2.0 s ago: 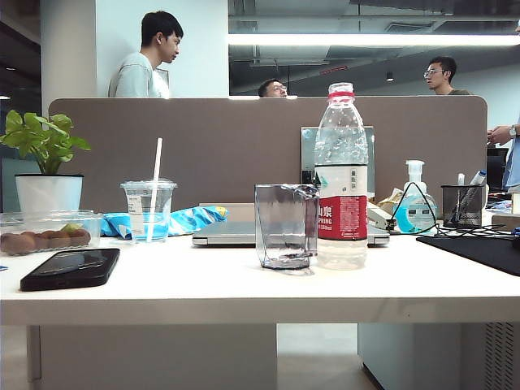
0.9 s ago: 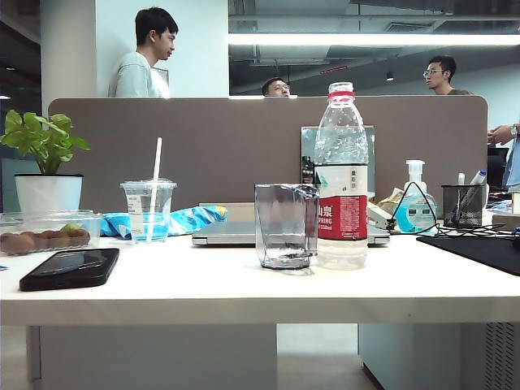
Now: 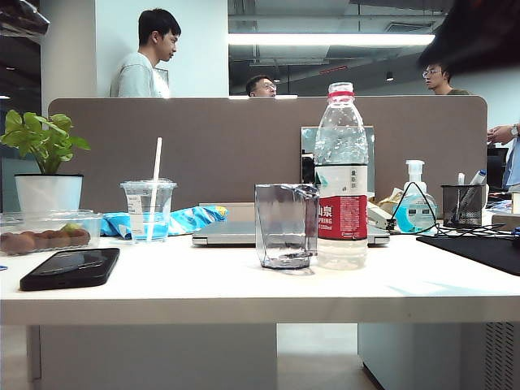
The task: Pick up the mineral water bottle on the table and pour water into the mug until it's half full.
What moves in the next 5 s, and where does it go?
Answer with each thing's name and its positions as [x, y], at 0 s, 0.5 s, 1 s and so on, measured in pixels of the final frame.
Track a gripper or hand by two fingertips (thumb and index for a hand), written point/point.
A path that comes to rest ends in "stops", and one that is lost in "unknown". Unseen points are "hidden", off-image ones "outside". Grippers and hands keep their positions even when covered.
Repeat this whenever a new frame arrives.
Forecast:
clear water bottle with red label: [341, 177] [341, 177] [341, 177] [341, 177] [341, 177] [342, 177] [344, 173] [354, 147] [370, 140] [380, 145] [384, 150]
bystander's hand: [489, 130]/[487, 139] [489, 131]/[487, 140] outside outside outside outside outside [488, 164]/[488, 174] [485, 169]/[484, 178] [485, 166]/[484, 176] [489, 151]/[487, 162]
robot's left gripper: [44, 27]/[44, 27] [34, 55]/[34, 55] [32, 59]/[32, 59] [32, 59]/[32, 59] [32, 59]/[32, 59] [26, 71]/[26, 71] [25, 72]/[25, 72] [21, 77]/[21, 77] [21, 78]/[21, 78] [27, 67]/[27, 67] [27, 67]/[27, 67]
robot's right gripper: [422, 62]/[452, 70] [367, 80]/[401, 88] [355, 124]/[414, 132] [330, 147]/[384, 153] [311, 162]/[363, 167] [310, 169]/[353, 173] [321, 173]/[353, 173] [332, 149]/[356, 129] [351, 155]/[361, 124] [365, 165]/[365, 132] [374, 171]/[368, 138]

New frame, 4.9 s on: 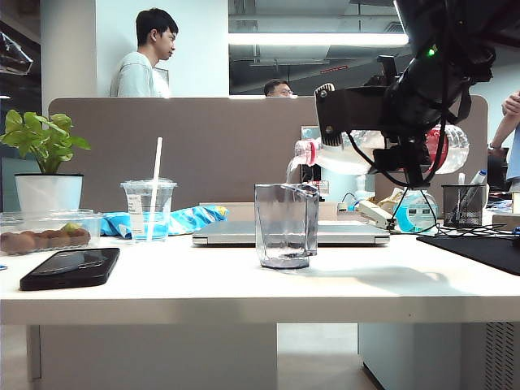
clear water bottle with red label: [383, 150] [389, 150] [396, 150] [395, 147] [388, 151] [372, 165] [345, 160] [346, 160] [350, 174] [357, 177] [359, 177]
bystander's hand: [486, 158]/[484, 168] [516, 99]/[512, 110] [516, 93]/[502, 109] [513, 91]/[498, 109] [515, 89]/[498, 109] [514, 87]/[500, 108] [506, 114]/[499, 122] outside outside outside outside
robot's left gripper: [27, 67]/[27, 67] [27, 67]/[27, 67] [27, 67]/[27, 67] [27, 67]/[27, 67] [27, 67]/[27, 67] [26, 68]/[26, 68] [20, 79]/[20, 79] [20, 80]/[20, 80] [20, 80]/[20, 80] [20, 80]/[20, 80] outside
robot's right gripper: [372, 172]/[366, 138] [380, 171]/[371, 138] [387, 170]/[376, 138] [388, 168]/[375, 135] [382, 175]/[377, 142] [350, 175]/[364, 149] [320, 165]/[350, 157] [324, 154]/[355, 155] [326, 170]/[358, 171] [320, 171]/[372, 173] [334, 166]/[389, 167]

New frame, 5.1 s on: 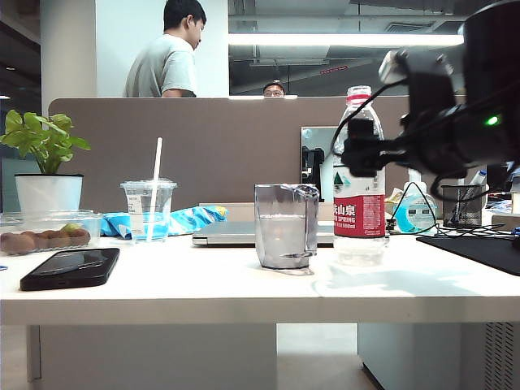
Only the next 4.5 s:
bystander's hand: outside outside [518, 91]/[503, 111] [518, 91]/[503, 111] [517, 92]/[503, 112] [513, 93]/[501, 114] [513, 97]/[497, 116] stops
robot's right gripper: [343, 160]/[400, 161] [408, 92]/[442, 96] [427, 23]/[429, 24] outside outside outside outside stops

